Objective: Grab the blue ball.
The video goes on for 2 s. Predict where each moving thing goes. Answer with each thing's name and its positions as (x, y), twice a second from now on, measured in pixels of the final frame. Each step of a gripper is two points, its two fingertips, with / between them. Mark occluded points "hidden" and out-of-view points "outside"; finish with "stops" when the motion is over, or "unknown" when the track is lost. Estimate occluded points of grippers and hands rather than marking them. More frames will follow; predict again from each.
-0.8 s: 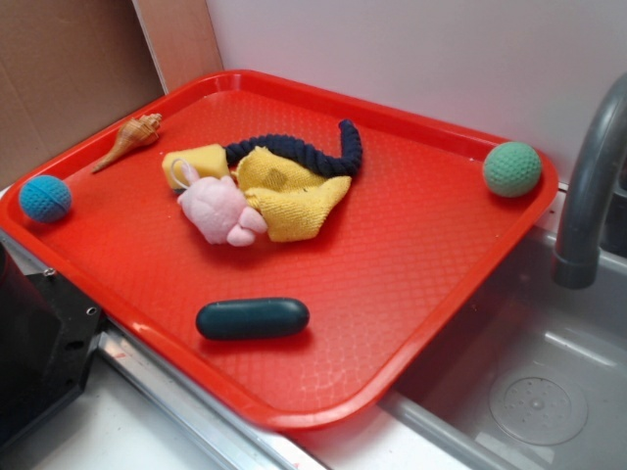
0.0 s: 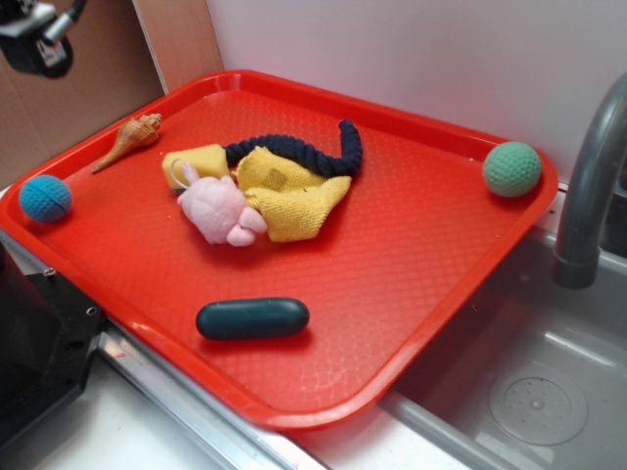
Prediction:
blue ball: (45, 199) (45, 199) (45, 199) (50, 197) (57, 187)
robot's right gripper: outside/(53, 71) (0, 151)/(58, 158) (13, 193)/(64, 208) (35, 199)/(81, 220) (49, 187)/(77, 202)

